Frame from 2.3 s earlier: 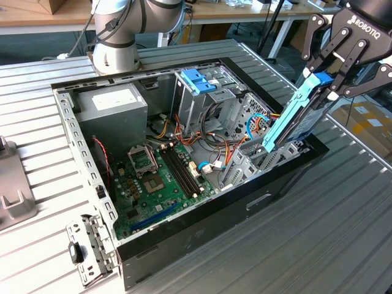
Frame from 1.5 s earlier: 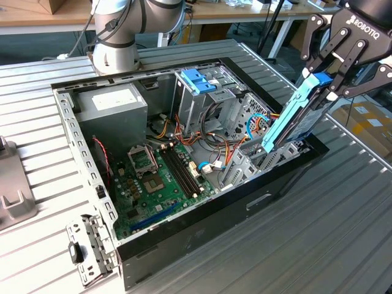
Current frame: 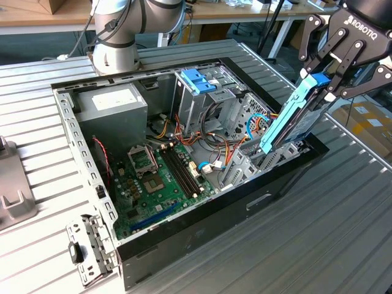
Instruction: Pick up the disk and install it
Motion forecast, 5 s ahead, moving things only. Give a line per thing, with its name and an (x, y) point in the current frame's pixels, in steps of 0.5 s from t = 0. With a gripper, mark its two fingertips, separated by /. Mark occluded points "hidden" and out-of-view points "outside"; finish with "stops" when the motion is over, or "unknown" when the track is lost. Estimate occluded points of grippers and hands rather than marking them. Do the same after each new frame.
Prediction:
hard disk in blue caddy: (304, 108) (302, 106) (300, 105) (299, 105) (297, 104) (297, 104) (296, 105) stops
gripper: (302, 94)/(315, 106) (301, 94)/(314, 106) (298, 91)/(310, 103) (296, 90)/(308, 103) (295, 90)/(307, 103) (295, 90)/(307, 103) (294, 91)/(306, 104) (294, 91)/(305, 104) stops

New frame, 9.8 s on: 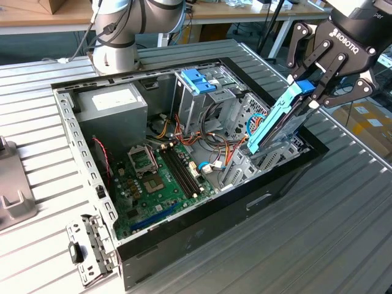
hard disk in blue caddy: (292, 112) (291, 112) (291, 113) (290, 113) (290, 114) (288, 115) (286, 117) (284, 119) (282, 121) stops
gripper: (289, 99)/(300, 111) (289, 99)/(300, 112) (288, 100)/(299, 112) (288, 100)/(299, 113) (287, 100)/(298, 113) (283, 99)/(294, 111) (279, 105)/(289, 117) (278, 106)/(289, 118) stops

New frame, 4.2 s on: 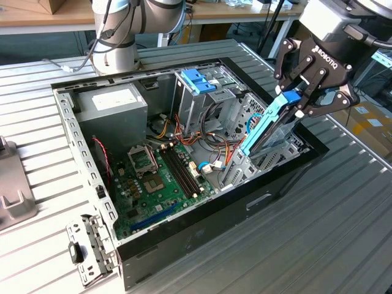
hard disk in blue caddy: (281, 121) (281, 122) (280, 123) (279, 124) (279, 125) (278, 126) (278, 127) (278, 128) stops
gripper: (278, 107)/(288, 119) (277, 108)/(287, 120) (277, 109)/(287, 121) (276, 110)/(286, 122) (276, 111)/(286, 123) (275, 112)/(285, 123) (275, 113)/(285, 124) (274, 113)/(284, 125) stops

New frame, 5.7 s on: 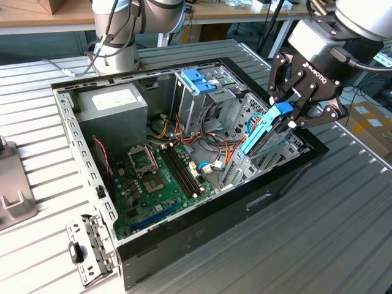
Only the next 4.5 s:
hard disk in blue caddy: (276, 131) (273, 133) (271, 135) (270, 136) (269, 137) (268, 138) (263, 144) (252, 160) stops
gripper: (272, 117)/(282, 129) (272, 117)/(282, 129) (272, 117)/(282, 129) (271, 115)/(283, 130) (271, 115)/(283, 130) (272, 114)/(284, 129) (273, 111)/(286, 126) (274, 110)/(286, 125) (275, 112)/(284, 123) (277, 116)/(280, 120)

